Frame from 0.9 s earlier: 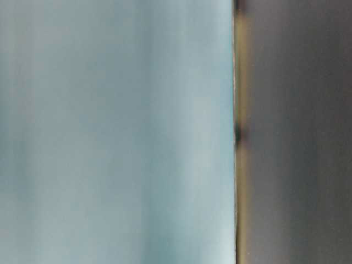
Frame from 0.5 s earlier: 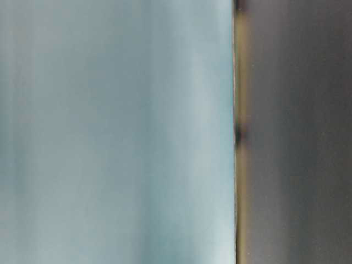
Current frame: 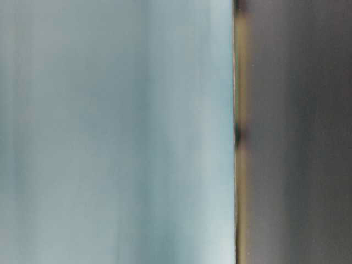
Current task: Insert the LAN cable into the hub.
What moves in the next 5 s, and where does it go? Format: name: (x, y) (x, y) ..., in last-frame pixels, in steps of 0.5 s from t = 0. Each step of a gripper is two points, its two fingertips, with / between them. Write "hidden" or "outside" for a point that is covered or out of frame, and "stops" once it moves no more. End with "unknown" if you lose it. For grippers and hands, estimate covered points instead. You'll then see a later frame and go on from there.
grey USB hub: hidden hidden hidden hidden hidden hidden (348, 236) (315, 249) (322, 253) (320, 252) (314, 246)
left gripper: outside outside outside (348, 250)/(351, 263) (351, 237)/(351, 252) (351, 245)/(351, 261) (336, 245)/(351, 253) (297, 256)/(319, 261) (303, 261)/(325, 263) (302, 260)/(324, 263) (295, 254)/(320, 262)
right gripper: outside (234, 17)/(243, 8) (235, 17)/(244, 7) (240, 15)/(248, 5) (244, 13)/(252, 2) (241, 15)/(249, 5) (275, 37)/(294, 20) (334, 70)/(351, 59) (351, 90)/(351, 80) (350, 93)/(351, 85) (341, 115)/(348, 108)

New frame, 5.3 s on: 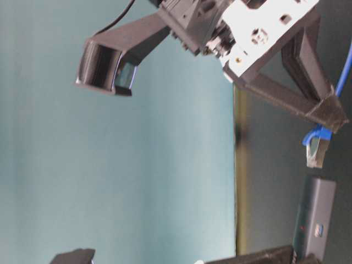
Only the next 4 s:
grey USB hub: (311, 242) (306, 231) (313, 224) (317, 225) (320, 225) (325, 223) (331, 219) (334, 214) (319, 199)
blue LAN cable: (328, 114) (338, 117) (340, 117) (339, 116) (338, 116) (342, 118) (345, 122) (347, 123) (347, 118)
left gripper: (291, 251)/(318, 261) (287, 237)/(316, 248) (295, 229)/(324, 240) (299, 230)/(328, 241) (302, 230)/(331, 241) (308, 226)/(337, 237) (314, 220)/(343, 231) (319, 209)/(346, 222) (307, 190)/(333, 203)
right gripper: (335, 129)/(345, 122) (345, 120)/(351, 116) (348, 120)/(351, 114) (347, 120)/(351, 114) (346, 120)/(351, 114) (349, 119)/(351, 112) (351, 116)/(351, 110) (351, 112)/(351, 106) (351, 109)/(351, 102)

